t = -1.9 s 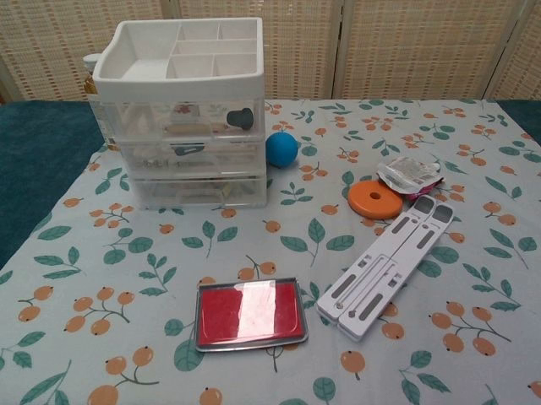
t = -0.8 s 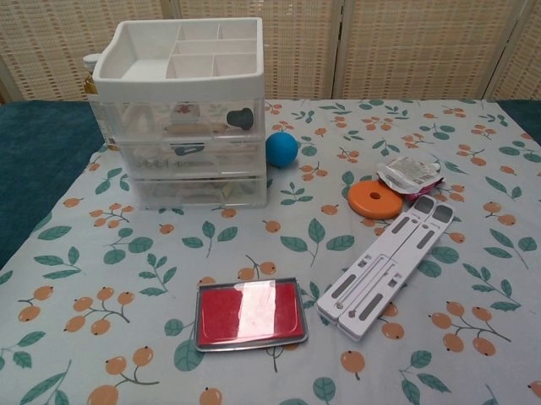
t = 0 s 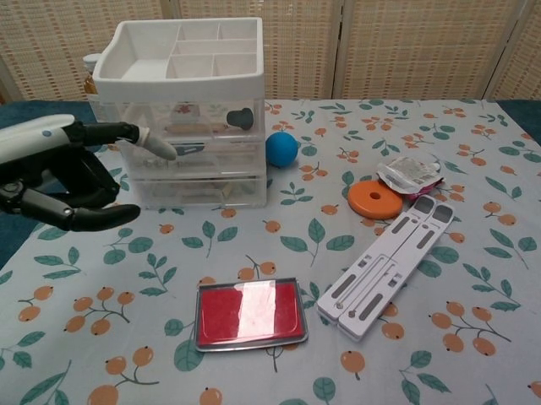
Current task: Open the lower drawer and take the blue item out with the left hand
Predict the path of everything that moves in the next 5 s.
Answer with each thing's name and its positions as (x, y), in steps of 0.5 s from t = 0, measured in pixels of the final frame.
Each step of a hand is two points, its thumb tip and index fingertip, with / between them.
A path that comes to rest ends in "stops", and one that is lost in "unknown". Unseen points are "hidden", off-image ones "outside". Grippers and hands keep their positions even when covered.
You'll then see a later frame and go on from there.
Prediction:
five-fingered robot hand: (138, 211)/(174, 156) (218, 198)/(226, 146) (234, 176)/(224, 138) (221, 154)/(206, 131) (217, 139)/(204, 127) (215, 127)/(204, 125) (213, 123)/(203, 124) (212, 120)/(203, 123) (211, 118)/(202, 123) (210, 119)/(201, 125) (206, 126)/(200, 131)

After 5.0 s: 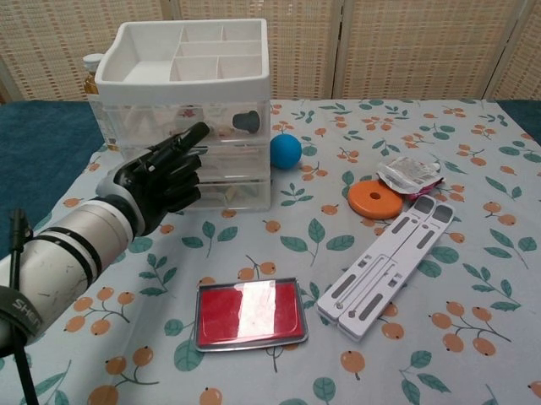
clear plastic drawer: (188, 121) (187, 126) (187, 126) (187, 126) (187, 126) (187, 126) (187, 126) (188, 126) (185, 134) (182, 141) (179, 146)
blue and white mahjong tile: (189, 116) (188, 120) (188, 120) (188, 120) (188, 120) (188, 120) (188, 120) (188, 121) (183, 133) (179, 143) (177, 149)
makeup brush with pink handle: (217, 128) (216, 132) (216, 132) (216, 132) (216, 132) (216, 132) (216, 133) (216, 133) (214, 145) (213, 157) (210, 166)
five-fingered robot hand: (206, 127)/(200, 132) (202, 132)/(198, 143) (201, 160)/(206, 157) (162, 173)/(173, 150) (139, 148)/(148, 112) (143, 143)/(151, 107) (150, 147)/(156, 111) (155, 154)/(161, 124) (151, 161)/(157, 140) (145, 170)/(152, 152) (140, 177)/(147, 160)

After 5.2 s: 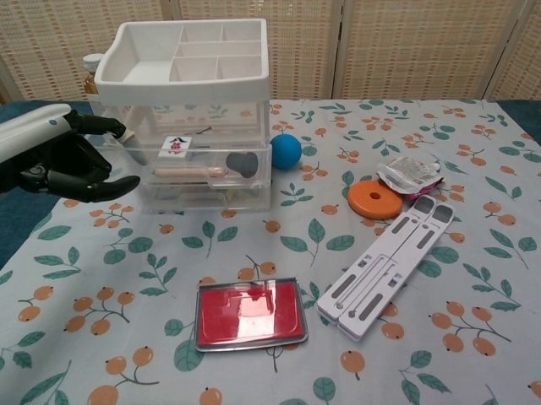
five-fingered robot hand: (139, 180)/(145, 163) (135, 185)/(145, 165) (116, 187)/(134, 143) (96, 111)/(125, 71) (127, 120)/(164, 83) (148, 146)/(197, 111) (155, 156)/(210, 125) (155, 164)/(207, 138) (156, 170)/(203, 149) (153, 167)/(188, 147) (155, 170)/(188, 153)

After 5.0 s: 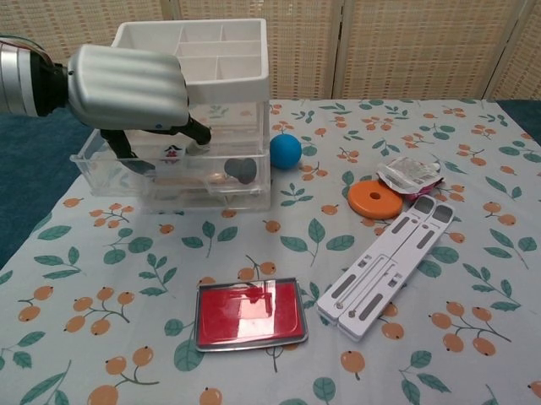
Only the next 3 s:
blue and white mahjong tile: (171, 159) (175, 161) (171, 156) (132, 134) (52, 124) (24, 167) (63, 222)
five-fingered robot hand: (155, 170)/(188, 153) (162, 175)/(190, 155) (160, 171)/(182, 144) (127, 153)/(142, 118) (52, 145)/(61, 108) (17, 176)/(26, 143) (26, 194)/(39, 165)

